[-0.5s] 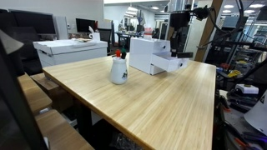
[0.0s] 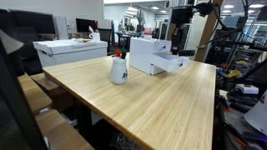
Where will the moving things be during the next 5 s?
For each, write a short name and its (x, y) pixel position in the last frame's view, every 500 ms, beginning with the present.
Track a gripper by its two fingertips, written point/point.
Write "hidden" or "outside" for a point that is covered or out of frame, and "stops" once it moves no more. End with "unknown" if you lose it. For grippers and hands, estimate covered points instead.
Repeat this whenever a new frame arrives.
black foam brush with wooden handle: (177, 53) (177, 52) (177, 50) (174, 49) (168, 54) (164, 58) (164, 58) (166, 57) (169, 57) (168, 59) (163, 68)
gripper: (175, 54)/(175, 55) (175, 51)/(175, 52) (175, 50)/(175, 51) (174, 50)/(173, 50) (165, 54)/(165, 55) (163, 59)/(161, 59) (163, 58)/(161, 59) (165, 57)/(164, 58) (169, 56)/(167, 57) (167, 58)/(166, 59) (159, 64)/(157, 65)

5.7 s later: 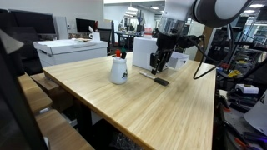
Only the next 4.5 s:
gripper: (159, 71)/(154, 74) (164, 68)/(155, 74) (170, 63)/(161, 69) (169, 63)/(161, 70) (165, 67)/(155, 72) (164, 66)/(154, 71) (168, 64)/(156, 69) (172, 59)/(160, 65) (174, 62)/(164, 70) (178, 65)/(169, 73)

